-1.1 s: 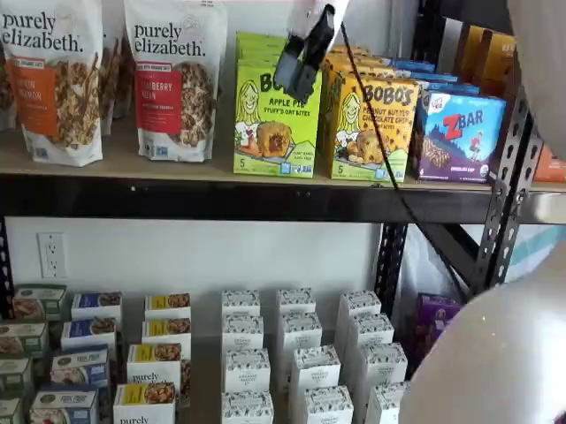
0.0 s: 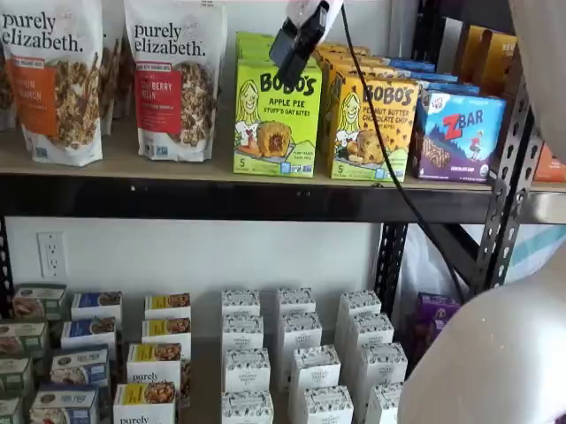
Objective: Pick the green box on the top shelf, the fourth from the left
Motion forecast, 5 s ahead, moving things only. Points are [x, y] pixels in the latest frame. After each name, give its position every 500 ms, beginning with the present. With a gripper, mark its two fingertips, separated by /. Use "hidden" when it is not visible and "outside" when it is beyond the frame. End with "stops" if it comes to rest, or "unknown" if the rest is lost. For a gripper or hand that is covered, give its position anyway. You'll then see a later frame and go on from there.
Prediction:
robot gripper: [286, 83]/[275, 59] [279, 81]/[270, 56] [273, 79]/[266, 52] [266, 78]/[261, 49] [268, 89]/[263, 55] [269, 99]/[265, 62] [269, 106]/[265, 68] [269, 110]/[265, 72] [266, 111]/[265, 80] stops

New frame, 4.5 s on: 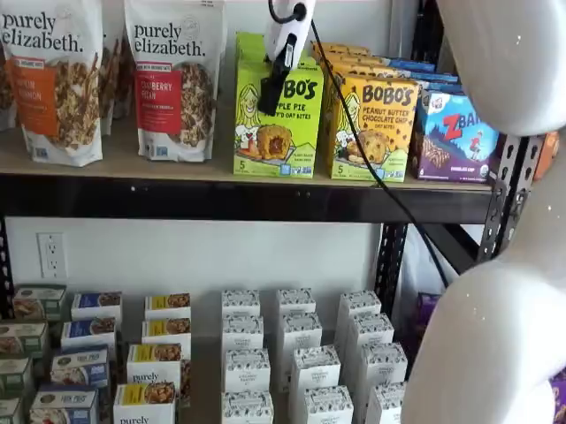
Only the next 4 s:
green Bobo's apple pie box: [278, 120] [277, 120] [277, 119] [276, 118] [277, 115] [279, 112] [287, 110] [301, 108] [314, 107]
robot gripper: [266, 112]/[265, 84] [266, 111]/[265, 83] [265, 110]/[264, 83] [264, 109]/[264, 82] [266, 104]/[264, 78] [267, 100]/[265, 74] [275, 97]/[272, 71] [288, 94]/[284, 68] [302, 92]/[295, 66]

